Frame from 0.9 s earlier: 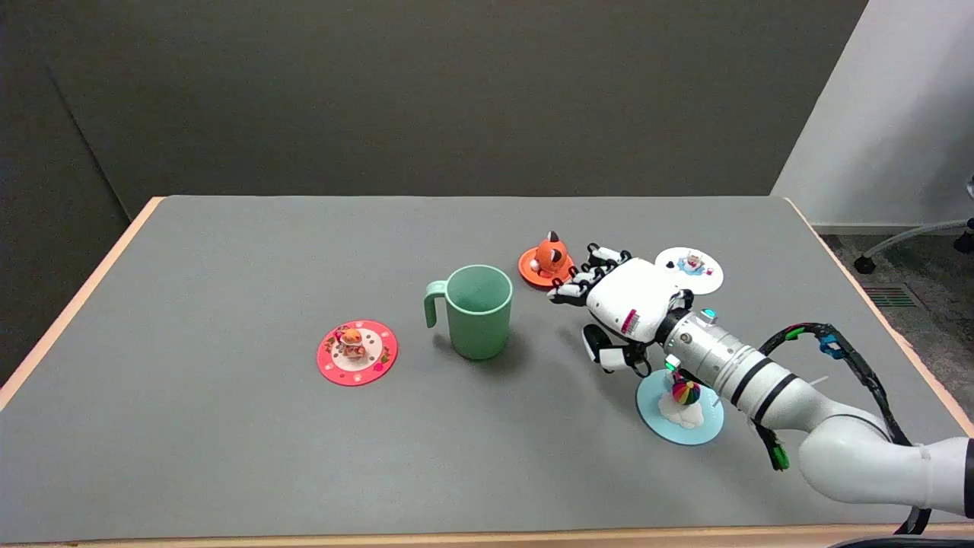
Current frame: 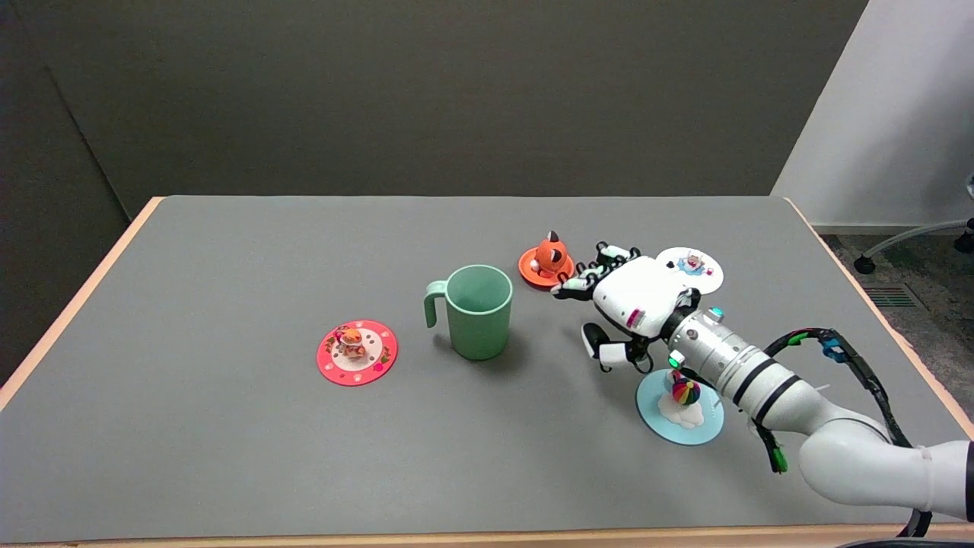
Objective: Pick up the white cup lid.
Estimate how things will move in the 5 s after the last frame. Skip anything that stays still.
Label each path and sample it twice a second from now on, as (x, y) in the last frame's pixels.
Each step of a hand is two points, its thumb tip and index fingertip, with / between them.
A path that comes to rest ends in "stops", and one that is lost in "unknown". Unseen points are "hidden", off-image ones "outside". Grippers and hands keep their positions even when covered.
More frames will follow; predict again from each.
white five-fingered robot hand: (587, 327)/(552, 291) (598, 300)/(568, 268) (616, 272)/(594, 239) (642, 258)/(622, 226) (667, 243)/(650, 213) (687, 231)/(672, 203) (682, 231)/(670, 204) (682, 231)/(672, 207) (690, 232)/(681, 210) (697, 238)/(688, 217) (697, 250)/(686, 227)

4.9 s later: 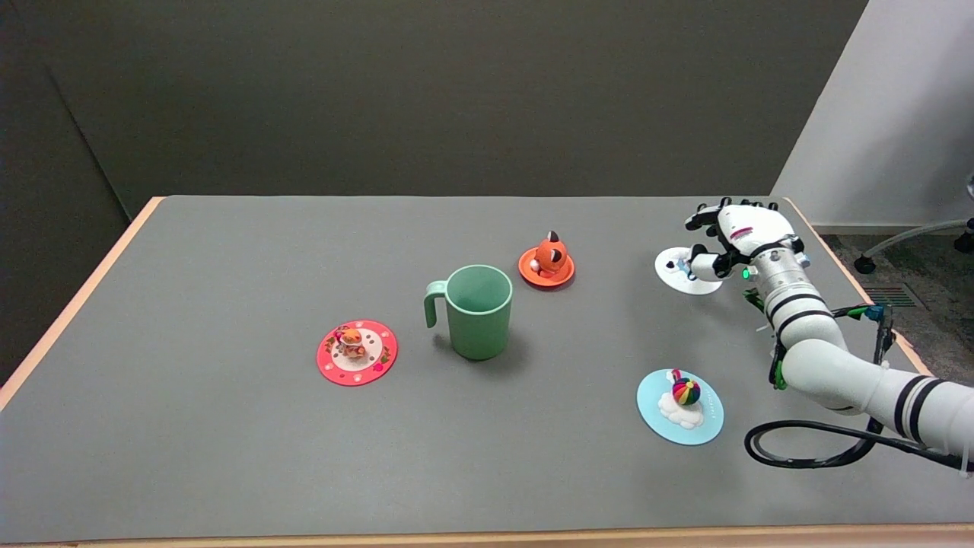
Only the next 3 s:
white cup lid: (688, 269) (688, 269) (688, 269) (691, 270) (688, 270) (653, 262) (621, 251)
white five-fingered robot hand: (697, 248)/(686, 225) (696, 256)/(686, 235) (694, 265)/(685, 246) (699, 269)/(689, 254) (699, 270)/(689, 257) (671, 262)/(656, 248) (642, 250)/(622, 237)

